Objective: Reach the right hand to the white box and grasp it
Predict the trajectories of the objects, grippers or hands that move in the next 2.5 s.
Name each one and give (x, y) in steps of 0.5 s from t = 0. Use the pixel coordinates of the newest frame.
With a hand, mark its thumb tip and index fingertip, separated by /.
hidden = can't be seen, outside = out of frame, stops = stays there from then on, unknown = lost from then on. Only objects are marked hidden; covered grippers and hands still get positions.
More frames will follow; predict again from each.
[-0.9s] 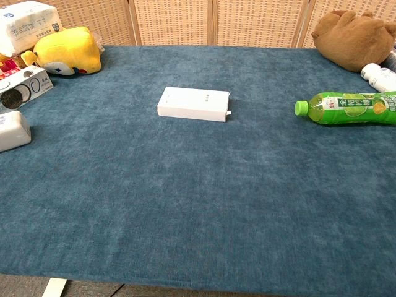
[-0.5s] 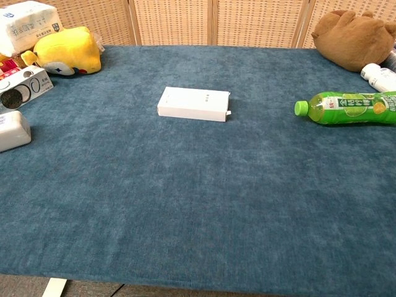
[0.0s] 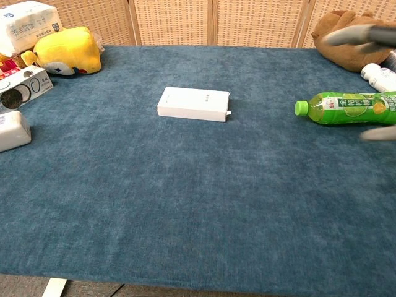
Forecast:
five-fingered robot hand: (363, 135)/(324, 41) (248, 121)/(223, 56) (230, 123)/(213, 68) (213, 125)/(202, 77) (198, 124)/(191, 82) (192, 116)/(187, 79)

